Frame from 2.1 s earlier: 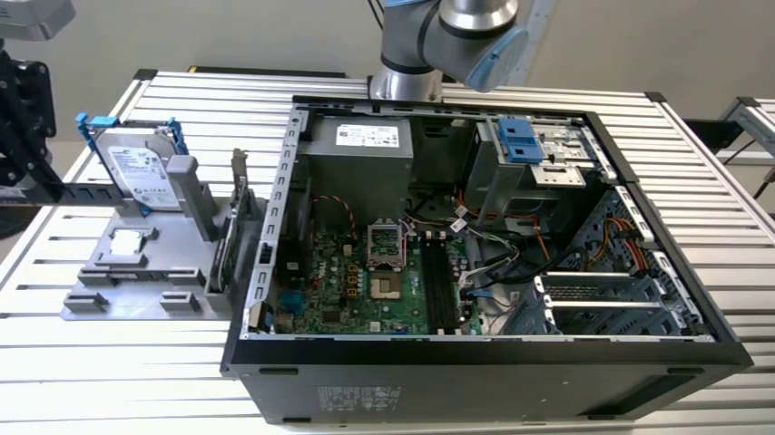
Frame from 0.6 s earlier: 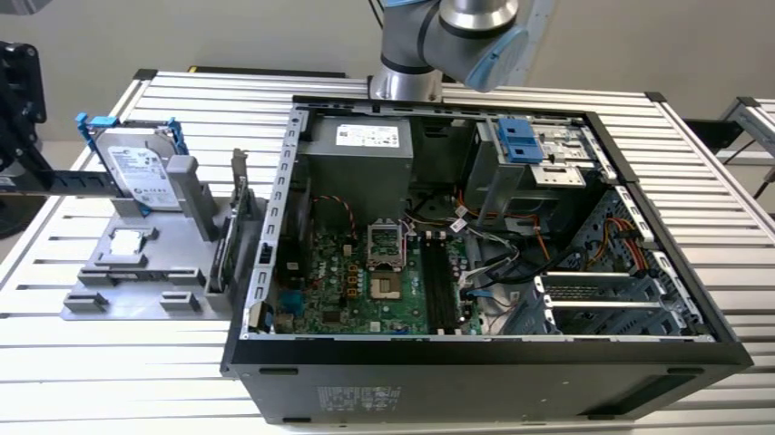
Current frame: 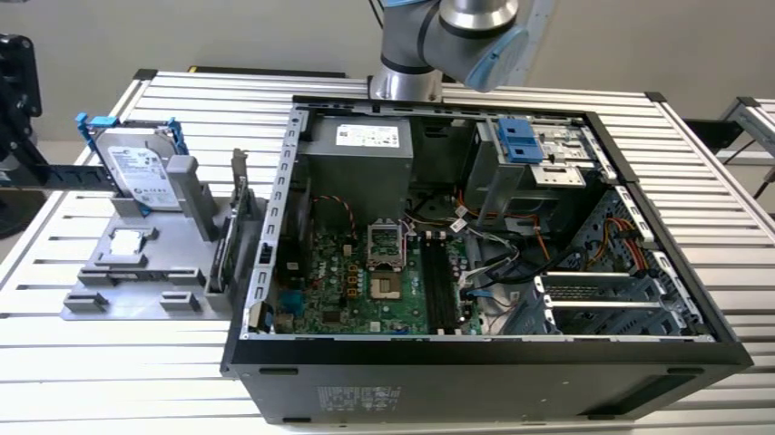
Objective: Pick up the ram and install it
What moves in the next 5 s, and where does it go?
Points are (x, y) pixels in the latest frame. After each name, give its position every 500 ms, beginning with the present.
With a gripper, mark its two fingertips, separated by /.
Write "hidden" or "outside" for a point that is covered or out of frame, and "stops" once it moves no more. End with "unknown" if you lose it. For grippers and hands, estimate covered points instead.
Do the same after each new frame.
RAM stick: (19, 176) (15, 171) (11, 166) (7, 163) (4, 158) (2, 153) (1, 152) (1, 152) (6, 152) (17, 153) (27, 153)
gripper: (36, 176)/(36, 176) (32, 172)/(32, 172) (29, 167)/(29, 167) (25, 163)/(25, 163) (22, 158)/(22, 158) (18, 154)/(18, 154) (18, 153)/(18, 153) (18, 153)/(18, 153) (24, 153)/(24, 153) (34, 154)/(34, 154) (45, 154)/(45, 154)

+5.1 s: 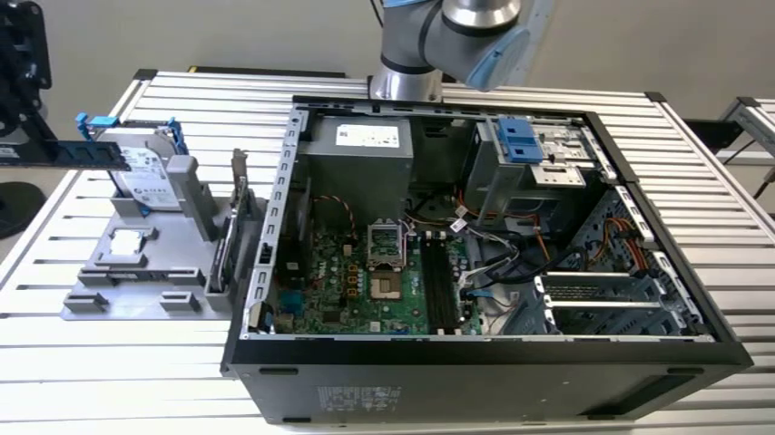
RAM stick: (29, 153) (39, 153) (50, 153) (61, 153) (71, 154) (80, 154) (90, 155) (101, 155) (111, 155) (121, 155) (131, 156)
gripper: (47, 154)/(47, 154) (60, 154)/(60, 154) (71, 154)/(71, 154) (80, 155)/(80, 155) (91, 155)/(91, 155) (100, 155)/(100, 155) (110, 155)/(110, 155) (120, 156)/(120, 156) (130, 156)/(130, 156) (140, 156)/(140, 156) (150, 156)/(150, 156)

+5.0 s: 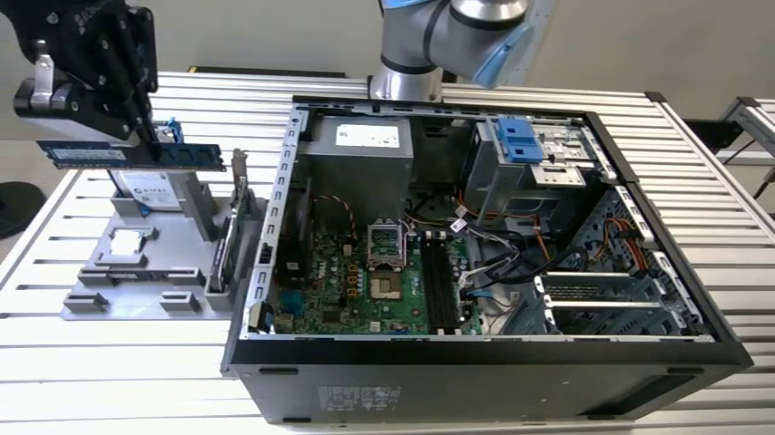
RAM stick: (131, 156) (141, 156) (150, 156) (160, 156) (169, 156) (178, 156) (187, 157) (196, 157) (205, 157) (214, 157) (223, 157)
gripper: (150, 156)/(150, 156) (159, 156)/(159, 156) (168, 157)/(168, 157) (178, 157)/(178, 157) (186, 157)/(186, 157) (196, 157)/(196, 157) (204, 158)/(204, 158) (212, 158)/(212, 158) (221, 158)/(221, 158) (231, 158)/(231, 158) (240, 158)/(240, 158)

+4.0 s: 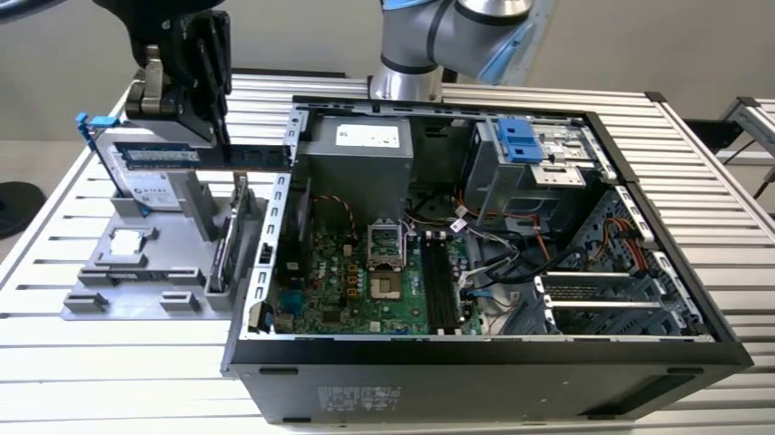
RAM stick: (205, 157) (214, 157) (223, 157) (231, 157) (240, 157) (251, 157) (260, 157) (268, 158) (277, 158) (286, 158) (295, 158)
gripper: (221, 158)/(221, 158) (231, 158)/(231, 158) (240, 158)/(240, 158) (248, 159)/(248, 159) (257, 159)/(257, 159) (265, 159)/(265, 159) (273, 159)/(273, 159) (282, 159)/(282, 159) (291, 160)/(291, 160) (300, 160)/(300, 160) (309, 160)/(309, 160)

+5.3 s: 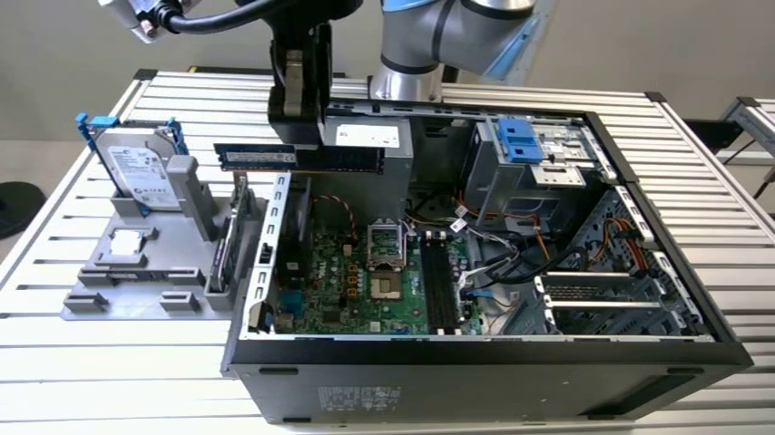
RAM stick: (300, 158) (309, 158) (318, 158) (327, 158) (335, 158) (346, 158) (354, 159) (364, 160) (374, 160) (385, 160) (395, 160)
gripper: (314, 160)/(314, 160) (323, 160)/(323, 160) (331, 161)/(331, 161) (340, 161)/(340, 161) (348, 161)/(348, 161) (357, 161)/(357, 161) (366, 161)/(366, 161) (377, 162)/(377, 162) (388, 162)/(388, 162) (398, 162)/(398, 162) (408, 162)/(408, 162)

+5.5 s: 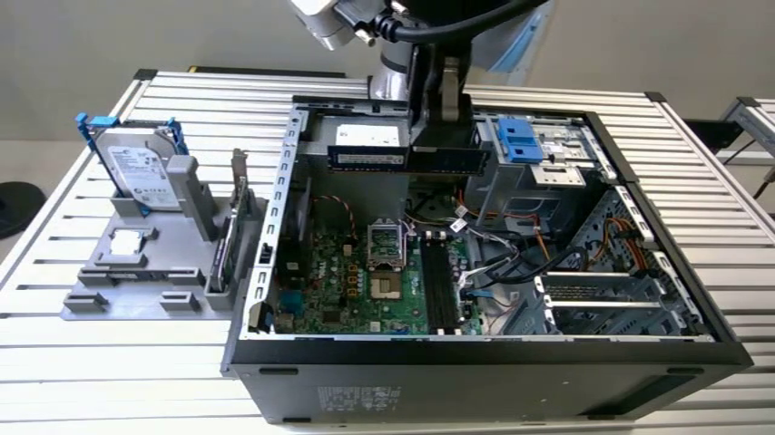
RAM stick: (408, 160) (417, 160) (427, 160) (437, 160) (446, 161) (454, 161) (463, 161) (473, 161) (482, 161) (490, 161) (499, 161)
gripper: (418, 163)/(418, 163) (428, 163)/(428, 163) (436, 163)/(436, 163) (445, 163)/(445, 163) (454, 163)/(454, 163) (463, 164)/(463, 164) (472, 164)/(472, 164) (481, 164)/(481, 164) (489, 164)/(489, 164) (498, 164)/(498, 164) (507, 165)/(507, 165)

